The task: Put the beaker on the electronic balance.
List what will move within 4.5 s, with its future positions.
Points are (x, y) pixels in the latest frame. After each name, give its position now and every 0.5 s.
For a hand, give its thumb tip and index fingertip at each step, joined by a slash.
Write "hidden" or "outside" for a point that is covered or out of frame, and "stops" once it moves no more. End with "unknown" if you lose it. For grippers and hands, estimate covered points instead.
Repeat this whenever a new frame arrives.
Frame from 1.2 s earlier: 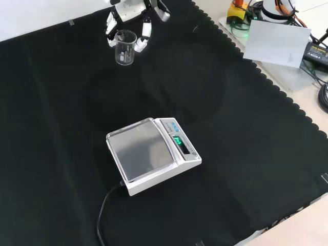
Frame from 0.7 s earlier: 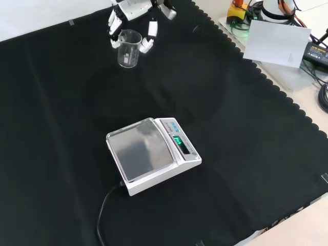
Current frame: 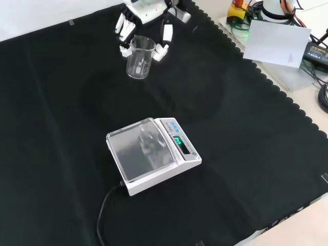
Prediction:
clear glass beaker: (140, 57) (142, 67) (151, 97) (163, 128) (157, 133) (151, 138) (148, 142) (146, 144) stops
white robot hand: (154, 57)/(129, 54) (156, 66)/(130, 64) (166, 95)/(140, 98) (178, 125)/(153, 131) (172, 130)/(146, 137) (166, 136)/(139, 143) (162, 141)/(135, 147) (161, 143)/(133, 149) (162, 143)/(128, 150) (163, 143)/(119, 151)

